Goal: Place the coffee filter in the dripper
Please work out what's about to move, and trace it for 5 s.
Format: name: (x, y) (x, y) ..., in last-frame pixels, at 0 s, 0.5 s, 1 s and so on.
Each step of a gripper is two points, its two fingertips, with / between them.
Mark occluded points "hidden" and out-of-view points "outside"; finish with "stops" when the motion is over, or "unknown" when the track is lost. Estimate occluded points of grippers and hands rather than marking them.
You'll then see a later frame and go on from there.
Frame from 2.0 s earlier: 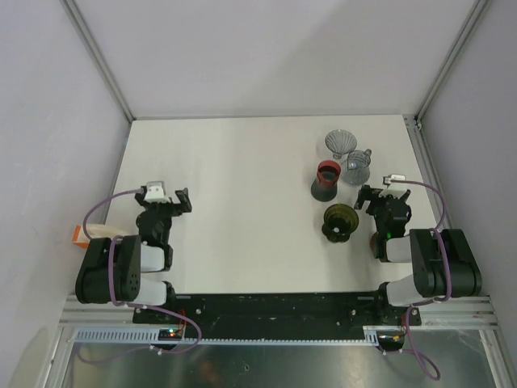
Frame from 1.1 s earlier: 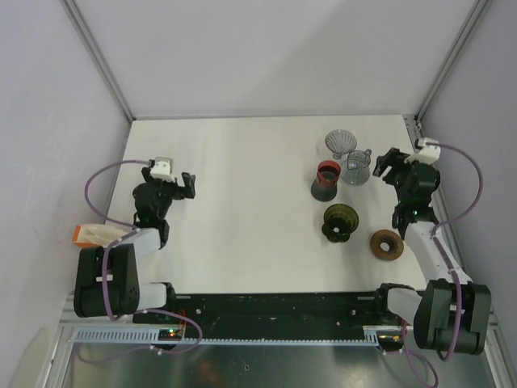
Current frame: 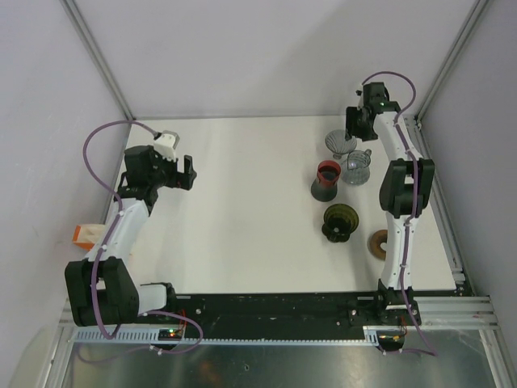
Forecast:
clear glass pitcher: (356, 167) (356, 167) (356, 167) (354, 166) (358, 163) (347, 128) (297, 136) (258, 183) (264, 198) (263, 204) (259, 207)
clear ribbed cone dripper: (340, 143) (340, 143) (340, 143) (339, 142) (339, 141) (326, 138) (318, 137) (317, 138) (316, 139) (317, 137) (319, 136)
robot's left gripper: (171, 167)/(196, 174) (171, 167)/(196, 174) (171, 167)/(196, 174) (171, 167)/(195, 175) (171, 169)/(196, 176) (169, 168)/(194, 176) (167, 165)/(192, 173) (175, 165)/(200, 174) (180, 165)/(204, 176) (183, 166)/(207, 177) (185, 167)/(208, 178)
robot's right gripper: (348, 140)/(363, 140) (364, 148)/(380, 149) (364, 155)/(375, 155) (363, 161)/(368, 161) (371, 159)/(371, 160) (363, 111)/(363, 111) (306, 121)/(307, 121) (269, 174)/(269, 174) (275, 191)/(276, 191) (271, 196)/(275, 194) (262, 205)/(272, 201)

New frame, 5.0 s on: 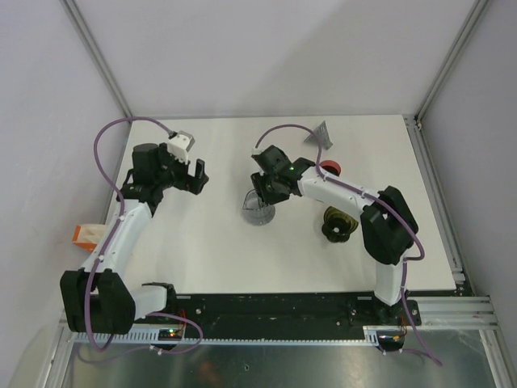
clear glass pitcher: (258, 208) (252, 215) (249, 217) stops
brown wooden ring: hidden hidden (386, 245) (386, 245) (386, 245) (386, 245) (389, 242) (378, 212) (337, 147) (251, 178) (244, 203)
robot's left gripper: (185, 167)/(208, 178) (185, 167)/(208, 179) (188, 169)/(211, 181) (188, 172)/(211, 183) (190, 172)/(212, 184) (190, 172)/(212, 184) (190, 172)/(212, 184) (189, 173)/(212, 184) (185, 175)/(208, 187) (178, 177)/(203, 188) (178, 178)/(202, 189)
robot's right gripper: (261, 206)/(271, 202) (249, 216)/(259, 213) (256, 199)/(279, 187) (362, 175)/(392, 182) (400, 220)/(417, 241) (390, 245)/(402, 265) (393, 250)/(397, 256) (405, 229)/(409, 235) (355, 145)/(364, 147) (248, 182)/(254, 177) (250, 200)/(256, 195)

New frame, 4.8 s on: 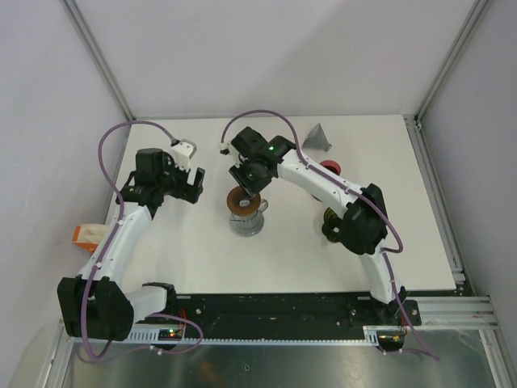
clear ribbed cone dripper: (317, 138) (316, 140) (316, 139) (317, 138) (317, 137) hidden (316, 140) (316, 138) (313, 137) (283, 150) (251, 164)
robot's left gripper: (178, 178)/(202, 189) (178, 178)/(202, 190) (178, 178)/(202, 190) (178, 178)/(202, 190) (178, 178)/(202, 190) (178, 178)/(202, 190) (178, 180)/(202, 191) (177, 182)/(201, 192) (177, 182)/(201, 193) (175, 175)/(200, 187) (183, 146)/(207, 157)
robot's right gripper: (249, 196)/(255, 191) (251, 203)/(256, 198) (249, 205)/(254, 200) (247, 207)/(255, 198) (243, 203)/(255, 190) (259, 158)/(278, 146) (313, 111)/(336, 110) (317, 131)/(332, 129) (328, 130)/(328, 130) (323, 104)/(323, 104) (264, 136)/(264, 136)

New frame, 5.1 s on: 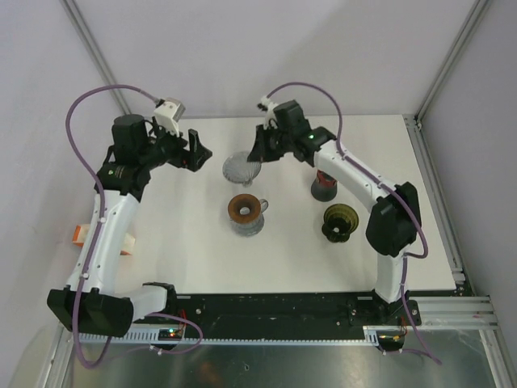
clear ribbed cone dripper: (242, 168) (238, 181) (238, 190) (241, 193) (240, 194) (241, 199) (241, 198) stops
robot's left gripper: (190, 143)/(212, 153) (212, 163)/(230, 170) (227, 181)/(230, 182) (231, 184)/(231, 184) (230, 185)/(230, 185) (231, 191)/(231, 191) (230, 190)/(230, 190) (232, 189)/(232, 189) stops
robot's right gripper: (251, 158)/(251, 158) (247, 171)/(247, 171) (245, 180)/(245, 180) (248, 182)/(248, 182) (248, 183)/(248, 183) (248, 189)/(248, 189) (247, 188)/(247, 188) (249, 188)/(249, 188) (250, 186)/(250, 186) stops

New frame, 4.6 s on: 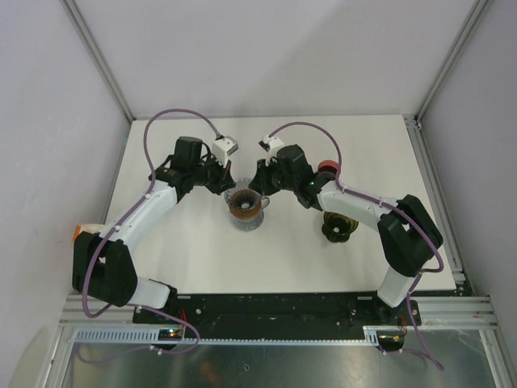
robot's left gripper: (235, 185)/(235, 185) (234, 187)/(236, 188) (228, 190)/(235, 195) (214, 175)/(230, 186) (149, 177)/(165, 180) (112, 210)/(130, 215) (93, 222)/(103, 232) (97, 229)/(103, 237) (100, 227)/(104, 233) (97, 229)/(101, 235) (97, 233)/(100, 238)
robot's right gripper: (251, 186)/(252, 186) (250, 188)/(254, 187) (248, 189)/(256, 185) (249, 187)/(259, 182) (256, 174)/(267, 167) (259, 177)/(270, 171) (262, 178)/(273, 171) stops

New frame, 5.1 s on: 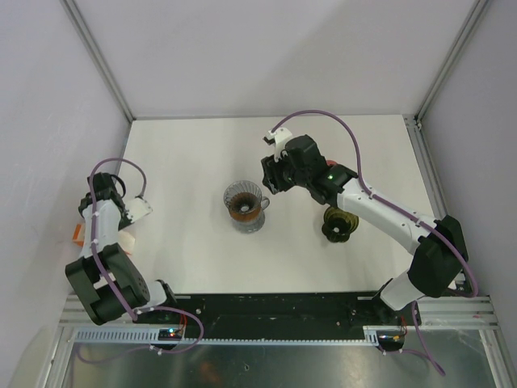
white paper coffee filter: (110, 237) (110, 237) (112, 233) (112, 229) (112, 225) (120, 221) (130, 217) (134, 214) (137, 213) (138, 212) (150, 207)
robot's left gripper: (98, 234)/(101, 238) (98, 234)/(98, 234) (95, 230)/(95, 230) (100, 222)/(100, 222) (107, 208)/(107, 208) (126, 193)/(126, 193) (133, 195)/(154, 209) (135, 202)/(158, 211) (143, 208)/(154, 212) (148, 210)/(148, 210) (163, 193)/(163, 193)

